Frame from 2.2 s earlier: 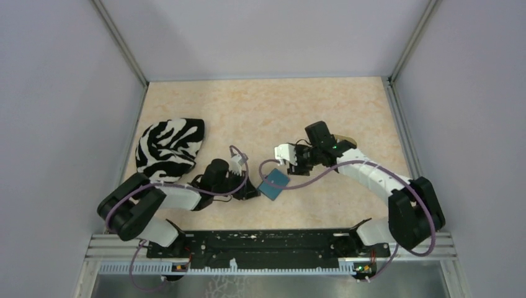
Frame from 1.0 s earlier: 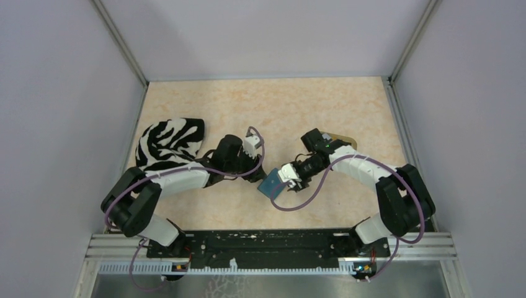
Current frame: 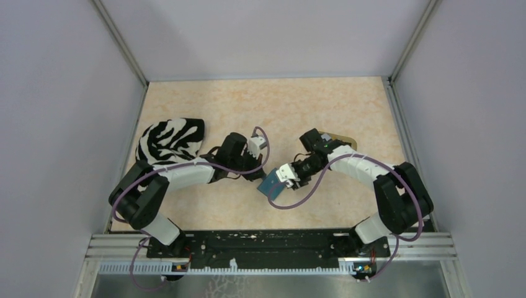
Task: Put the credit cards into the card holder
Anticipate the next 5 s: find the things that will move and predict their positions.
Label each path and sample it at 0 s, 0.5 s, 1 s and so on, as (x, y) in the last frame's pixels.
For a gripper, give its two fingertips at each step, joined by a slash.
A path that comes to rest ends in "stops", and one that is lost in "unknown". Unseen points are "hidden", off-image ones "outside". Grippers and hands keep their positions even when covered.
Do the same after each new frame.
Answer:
robot's left gripper: (265, 175)/(265, 175) (272, 176)/(272, 176) (274, 181)/(274, 181) stops

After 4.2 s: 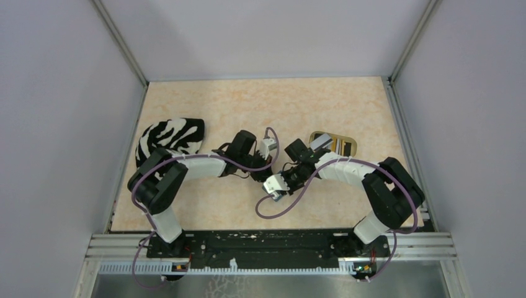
robot's right gripper: (284, 190)/(282, 187) (284, 190)/(282, 188) (284, 190)/(282, 188) (284, 191)/(282, 188) (288, 186)/(285, 180) (298, 199)/(293, 193) (297, 186)/(295, 180) (304, 179)/(302, 173) (305, 177)/(304, 172) stops

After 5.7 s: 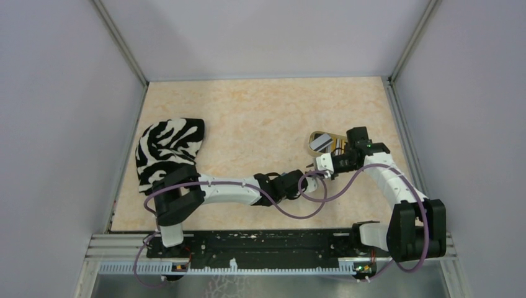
teal card holder: hidden (286, 187) hidden hidden (290, 212) (291, 211) (294, 202) (298, 184) stops
robot's left gripper: (281, 188)/(281, 188) (280, 189)/(280, 189) (281, 190)/(281, 190) (282, 185)/(286, 196) (272, 191)/(287, 209) (287, 226)/(289, 229) (287, 211)/(290, 213) (270, 157)/(287, 171) (239, 132)/(258, 145) (237, 137)/(255, 150) (224, 119)/(244, 125)
robot's right gripper: (308, 173)/(307, 168) (309, 172)/(308, 167) (309, 171)/(308, 167) (309, 168)/(308, 163) (320, 161)/(321, 148) (321, 156)/(325, 146) (321, 154)/(326, 145) (327, 144)/(345, 125) (324, 124)/(341, 105) (325, 107)/(341, 100) (329, 93)/(346, 88)

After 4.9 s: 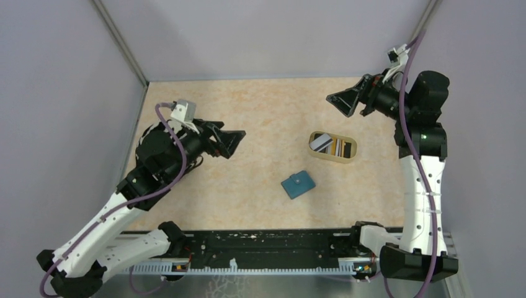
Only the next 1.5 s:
robot's right gripper: (328, 95)/(346, 90) (333, 87)/(354, 80) stops

